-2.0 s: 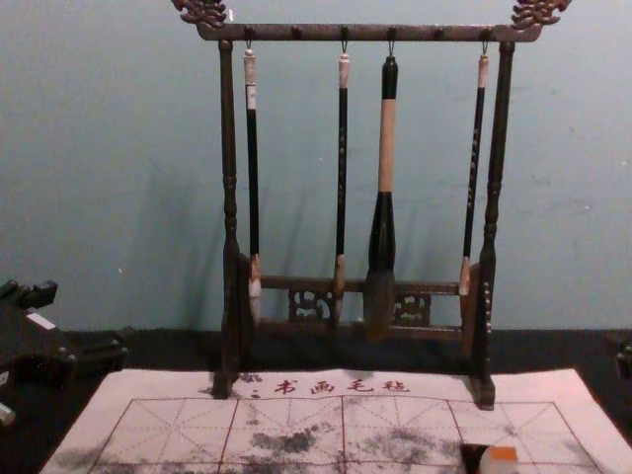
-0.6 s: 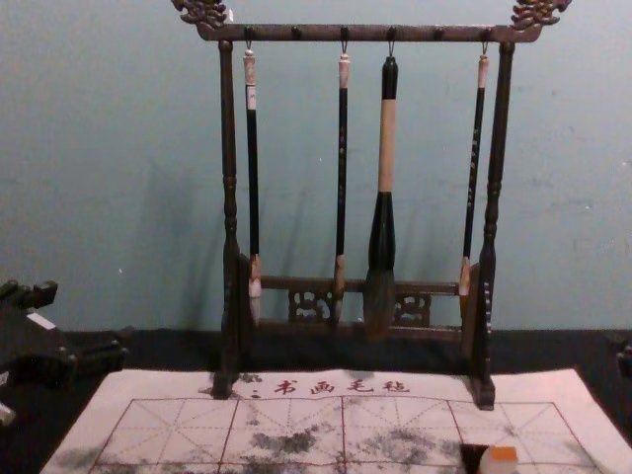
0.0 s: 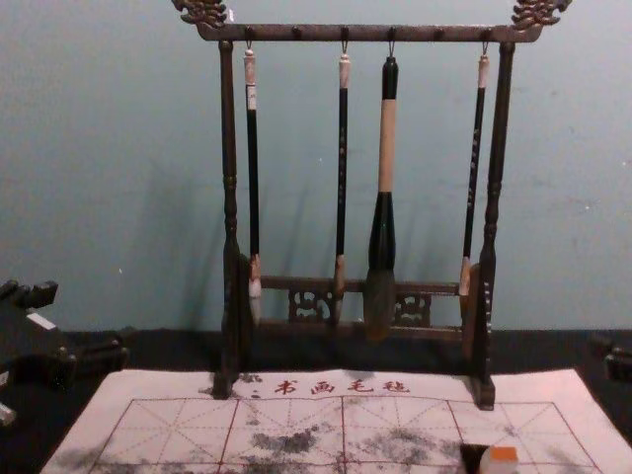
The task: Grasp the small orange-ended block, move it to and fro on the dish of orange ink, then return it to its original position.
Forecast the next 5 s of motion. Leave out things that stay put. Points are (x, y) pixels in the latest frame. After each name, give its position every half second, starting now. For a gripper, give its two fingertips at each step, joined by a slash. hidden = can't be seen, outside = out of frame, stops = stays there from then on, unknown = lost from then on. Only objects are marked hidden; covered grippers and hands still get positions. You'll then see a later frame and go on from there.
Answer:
orange-ended block: (498, 462) (498, 462) (498, 462) (498, 462) (498, 462) (498, 462) (498, 462) (498, 461) (498, 460) (499, 439) (503, 388)
robot's right gripper: (596, 338)/outside (560, 395)/(601, 322) outside/(543, 382) outside/(499, 397) outside/(482, 404) outside/(482, 406) outside/(481, 407) outside/(478, 420) (479, 460)/(480, 441) (479, 446)/(481, 432) (494, 379)/(495, 366)

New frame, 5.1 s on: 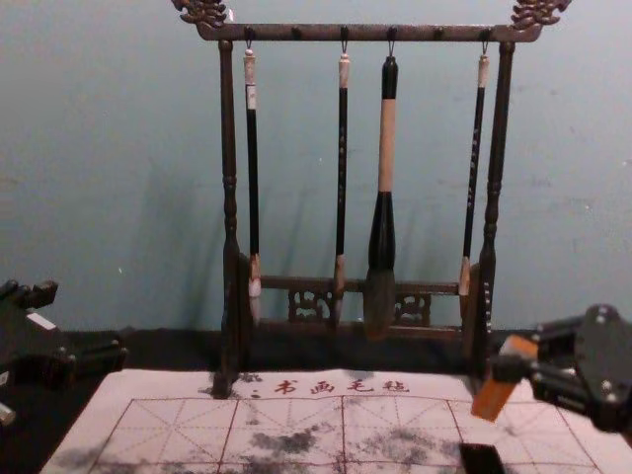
orange-ended block: (504, 378) (451, 402) (398, 425) (356, 446) (357, 456) (358, 459) (359, 459) (366, 461) (381, 465) (381, 467) (357, 464)
robot's right gripper: (495, 359)/(497, 347) (418, 344)/(419, 332) (348, 400)/(348, 387) (342, 437)/(340, 423) (342, 460)/(340, 446) (339, 463)/(337, 449) (337, 462)/(336, 448) (351, 461)/(349, 447) (369, 472)/(366, 458) outside outside

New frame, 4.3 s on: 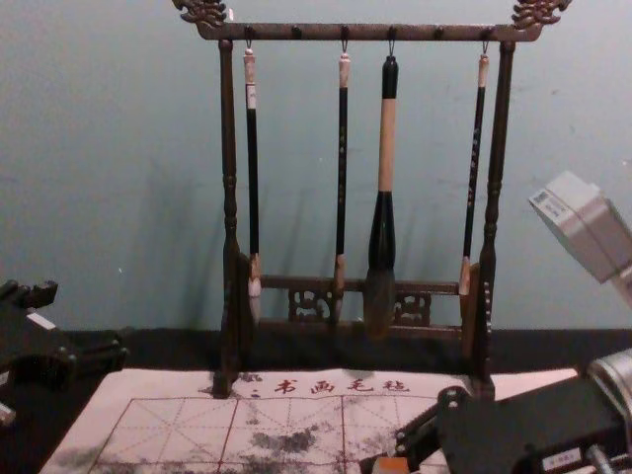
orange-ended block: (390, 468) (366, 465) (342, 463) (335, 461) (351, 461) (368, 461) (380, 464) (372, 471) (346, 471) (327, 467) (327, 462)
robot's right gripper: outside/(367, 472) outside outside/(307, 467) (312, 465)/(311, 450) (331, 460)/(329, 446) (349, 468)/(347, 453) outside/(361, 463) outside outside outside/(298, 472) (304, 472)/(303, 457)

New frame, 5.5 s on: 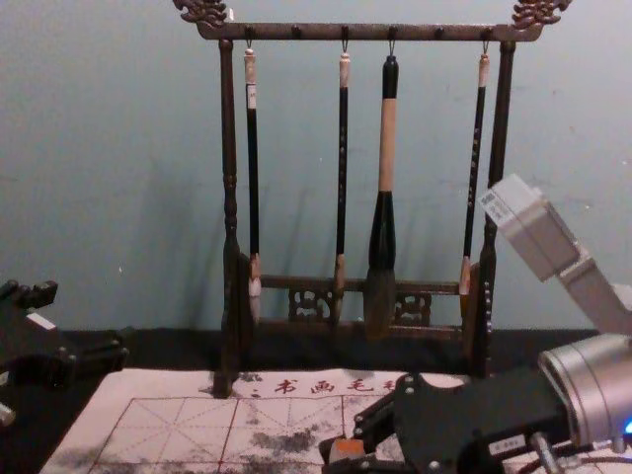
orange-ended block: (346, 460) (361, 462) (376, 463) (363, 465) (346, 468) (329, 469) (327, 461) (347, 459) (356, 457) (362, 436) (415, 396)
robot's right gripper: (326, 470)/(324, 455) (345, 470)/(343, 455) outside/(356, 459) outside outside outside (306, 472)/(304, 457) (329, 467)/(327, 452) (340, 467)/(338, 452) (338, 425)/(336, 410) (401, 374)/(400, 359)

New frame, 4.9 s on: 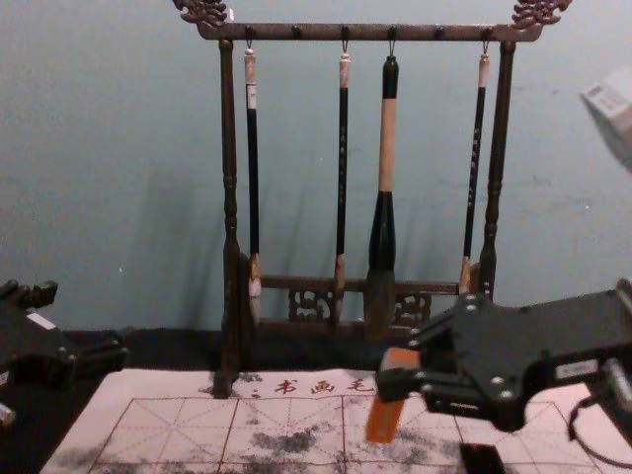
orange-ended block: (392, 395) (480, 399) (500, 421) (496, 430) (489, 445) (487, 448) (485, 447) (488, 458) (490, 467) (493, 467) (496, 466)
robot's right gripper: (375, 380)/(374, 365) (466, 380)/(464, 366) (486, 402)/(484, 389) (482, 412)/(480, 398) (475, 434)/(473, 420) (470, 444)/(468, 431) (468, 449)/(466, 424) (467, 471)/(462, 406) (455, 406)/(463, 330) (502, 354)/(559, 309) (533, 402)/(602, 371)

